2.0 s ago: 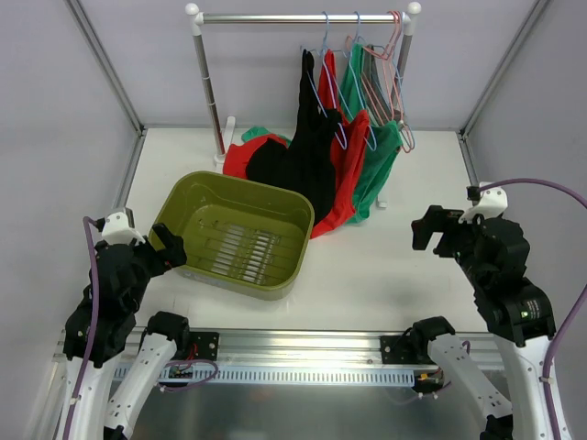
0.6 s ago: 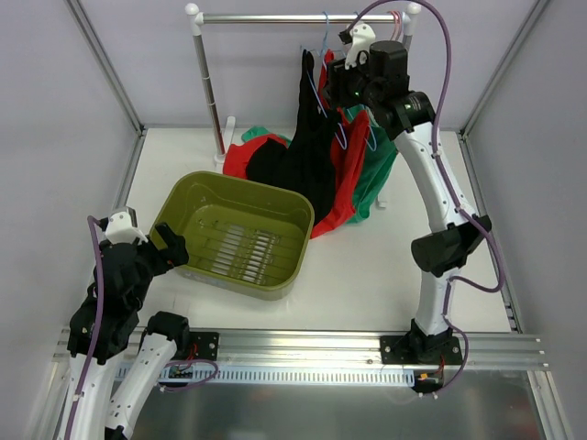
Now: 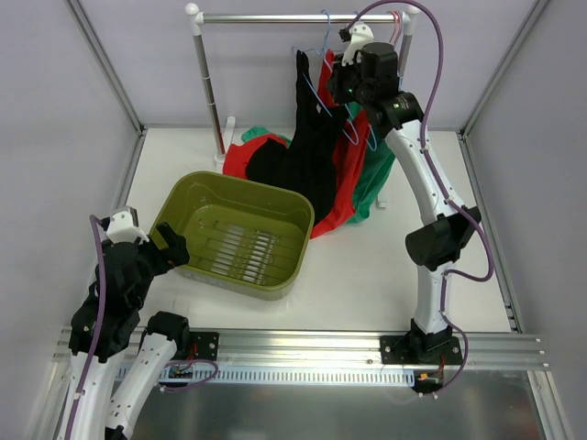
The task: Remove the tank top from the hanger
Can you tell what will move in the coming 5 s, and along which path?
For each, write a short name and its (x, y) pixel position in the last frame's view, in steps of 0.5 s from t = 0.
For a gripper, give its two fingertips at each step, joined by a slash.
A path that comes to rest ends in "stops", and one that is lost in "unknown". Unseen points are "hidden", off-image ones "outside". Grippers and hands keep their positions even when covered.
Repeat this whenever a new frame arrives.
black tank top: (301, 152) (305, 140) (336, 143) (374, 148) (437, 182) (408, 249) (404, 263) (403, 263) (401, 261) (396, 252) (390, 242)
light blue wire hanger: (327, 81) (336, 61) (392, 73) (455, 81) (542, 116) (471, 215) (457, 247) (456, 248) (454, 245) (448, 236) (442, 225)
robot's left gripper: (149, 247)/(184, 237) (150, 247)/(184, 237) (150, 247)/(184, 237) (150, 247)/(184, 237) (154, 235)/(189, 227) (245, 164)/(272, 173) (371, 171)/(389, 190) (397, 173)/(410, 189) (406, 182)/(407, 183) (362, 159)/(362, 159) (367, 163)/(367, 163)
robot's right gripper: (327, 83)/(327, 83) (341, 65)/(341, 65) (376, 98)/(376, 98) (463, 86)/(463, 86) (567, 138)/(567, 138) (474, 224)/(474, 224) (461, 254)/(461, 254) (460, 254)/(460, 254) (457, 250)/(457, 250) (441, 258)/(441, 258) (446, 258)/(446, 258)

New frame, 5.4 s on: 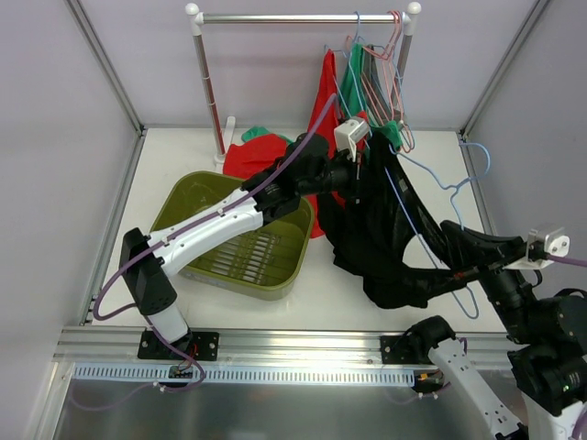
black tank top: (385, 233) (385, 235) (384, 241) (380, 251) (377, 260) (373, 266) stops
light blue wire hanger: (437, 215) (433, 225) (427, 237) (430, 188) (444, 134) (435, 125) (392, 135) (353, 104) (332, 81) (323, 76) (321, 81)
robot's left gripper: (386, 189)/(386, 189) (350, 169)/(350, 169) (345, 150)/(345, 150) (382, 204)/(382, 204) (374, 277)/(374, 277) (360, 274)/(360, 275) (312, 215)/(343, 232) (256, 199)/(290, 212) (247, 211)/(280, 225) (252, 217)/(285, 232) (268, 219)/(299, 236)
robot's right gripper: (445, 222)/(445, 222) (441, 226)/(441, 226) (434, 254)/(434, 254) (446, 206)/(446, 206) (434, 162)/(434, 162) (437, 164)/(437, 164) (399, 143)/(399, 143) (347, 103)/(347, 103) (323, 76)/(323, 76) (320, 76)/(320, 76) (310, 95)/(342, 88)

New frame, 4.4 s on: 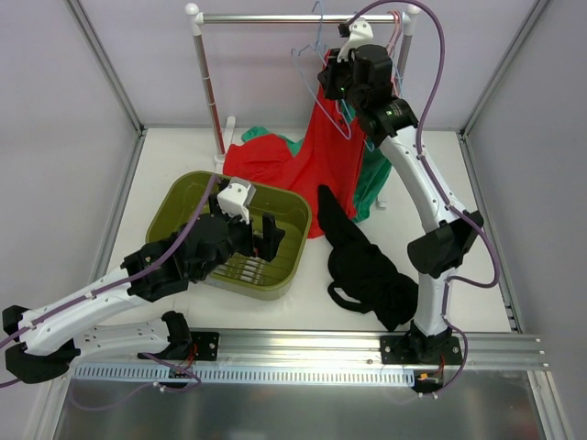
black tank top: (371, 269) (371, 269) (371, 269) (371, 269) (377, 273) (369, 273) (377, 227) (290, 164) (247, 198) (218, 220) (222, 232)
robot's left gripper: (251, 217)/(284, 231) (263, 220)/(294, 236) (326, 219)/(352, 242) (370, 253)/(391, 276) (381, 272)/(388, 280) (376, 281)/(376, 282) (376, 203)/(377, 203) (272, 139)/(273, 140) (216, 182)/(217, 182) (214, 202)/(215, 202) (216, 200)/(222, 200)
robot's right gripper: (320, 73)/(320, 73) (306, 91)/(335, 86) (399, 140)/(439, 131) (443, 241)/(482, 222) (416, 259)/(450, 236) (427, 261)/(462, 238) (434, 252)/(471, 232) (436, 246)/(474, 228) (427, 239)/(464, 223) (422, 236)/(458, 221) (414, 234)/(448, 219)

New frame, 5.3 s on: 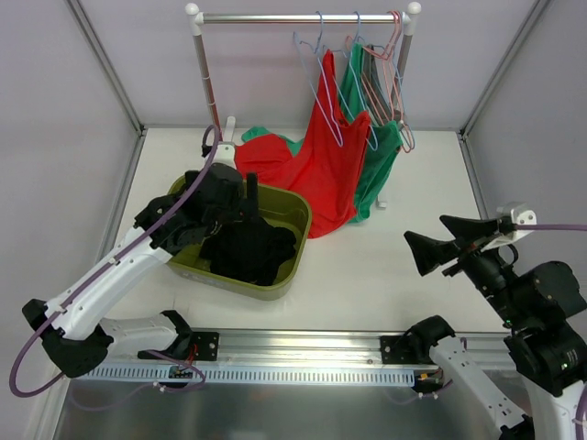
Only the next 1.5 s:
robot's left gripper: (216, 201)/(253, 203) (143, 197)/(179, 182) (133, 229)/(170, 216) (142, 233)/(178, 221)
robot's right gripper: (407, 231)/(441, 217) (418, 228)/(458, 225) (437, 241)/(480, 241) (428, 239)/(470, 237)

